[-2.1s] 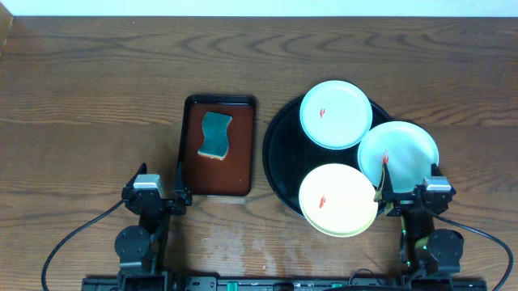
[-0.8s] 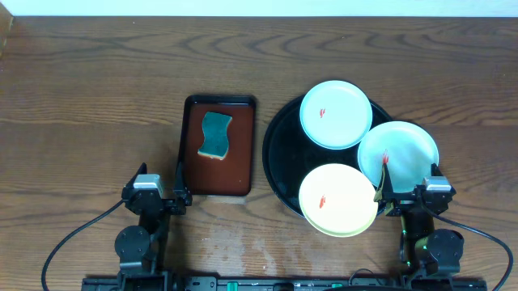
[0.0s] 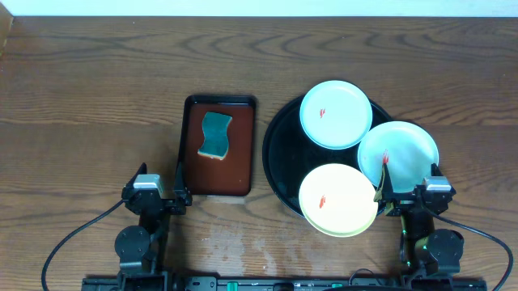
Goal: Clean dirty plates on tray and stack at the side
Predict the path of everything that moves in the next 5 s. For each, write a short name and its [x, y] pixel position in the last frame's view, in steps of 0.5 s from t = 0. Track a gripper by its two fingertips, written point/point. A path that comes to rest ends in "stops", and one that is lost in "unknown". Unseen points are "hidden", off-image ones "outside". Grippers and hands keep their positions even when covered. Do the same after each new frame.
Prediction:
light blue plate: [336, 115] [336, 115] [336, 115] [336, 115] [336, 115] [336, 115] [336, 115] [336, 115] [336, 115] [332, 118] [327, 122]
robot's left gripper: [145, 165]/[179, 165] [145, 165]/[179, 165] [152, 165]/[185, 166] [154, 145]/[189, 150] [170, 131]/[200, 125] [181, 136]/[200, 131] [183, 132]/[203, 128] [181, 131]/[201, 127] [179, 130]/[199, 126] [180, 128]/[199, 124] [193, 126]/[213, 124]
robot's right gripper: [386, 165]/[431, 166] [385, 165]/[431, 166] [380, 166]/[424, 165] [398, 152]/[447, 153] [386, 113]/[426, 119] [373, 113]/[397, 115] [367, 115]/[378, 116] [369, 117]/[374, 117] [370, 120]/[372, 120] [365, 120]/[365, 120] [362, 123]/[363, 123]

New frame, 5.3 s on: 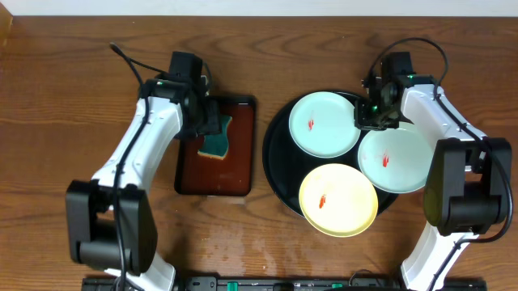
robot's left gripper: [198, 128]/[217, 126] [205, 133]/[222, 131] [207, 136]/[224, 134] stops

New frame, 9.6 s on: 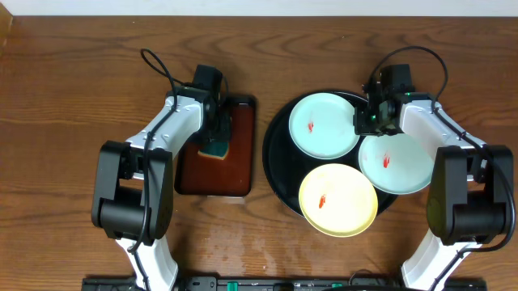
green and yellow sponge: [215, 135] [215, 134] [212, 121] [210, 107] [212, 107] [213, 106] [214, 106] [215, 105] [216, 104] [217, 105] [219, 111]
robot's left gripper: [209, 137]/[223, 135] [215, 137]/[217, 137] [209, 119]/[211, 118] [205, 102]/[207, 102] [204, 102]/[206, 102] [207, 105]/[209, 105] [205, 103]/[207, 102] [201, 102]/[204, 102] [207, 100]/[209, 99] [214, 98]/[216, 98] [211, 107]/[214, 107]

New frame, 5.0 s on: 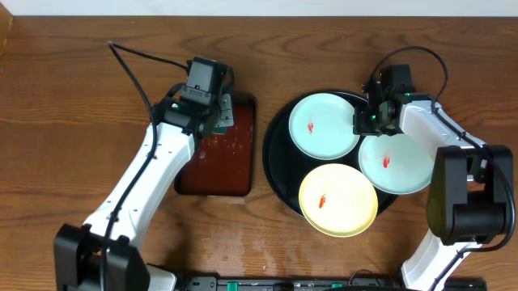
green and yellow sponge: [219, 111] [222, 116] [242, 79] [302, 81] [307, 101] [306, 117] [315, 118] [324, 119] [321, 109] [254, 101] [202, 120]
robot's left gripper: [211, 107]/[214, 107] [212, 113]/[214, 113] [246, 76]/[248, 75] [300, 79]/[302, 79] [304, 105]/[306, 105] [301, 112]/[303, 112] [306, 115]/[308, 115] [318, 115]/[320, 115] [338, 122]/[340, 122] [232, 103]/[234, 103] [195, 117]/[197, 117]

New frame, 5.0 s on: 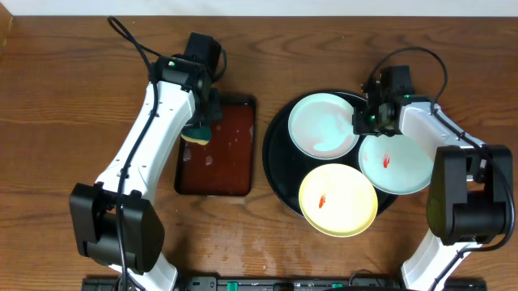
green and yellow sponge: [202, 120] [201, 117] [198, 113] [188, 114] [171, 128] [156, 134] [155, 134] [156, 133] [163, 129] [167, 128] [167, 128]
light blue plate: [324, 126] [322, 124] [320, 115] [301, 109] [248, 105] [222, 85] [223, 84] [237, 86] [328, 70] [474, 99] [481, 146]
robot's left gripper: [195, 117]/[197, 117] [195, 115]/[197, 115] [190, 101]/[192, 101] [180, 110]/[182, 110] [157, 124]/[160, 124] [137, 130]/[140, 130] [137, 131]/[140, 130] [139, 130]/[141, 129] [152, 125]/[154, 124] [156, 123]/[158, 122] [156, 123]/[159, 122]
robot's right gripper: [355, 125]/[357, 125] [354, 125]/[354, 125] [363, 111]/[363, 111] [336, 101]/[336, 101] [279, 95]/[279, 95] [263, 71]/[263, 71] [258, 70]/[258, 70] [268, 83]/[268, 83] [382, 73]/[382, 73] [515, 125]/[515, 125] [516, 166]/outside

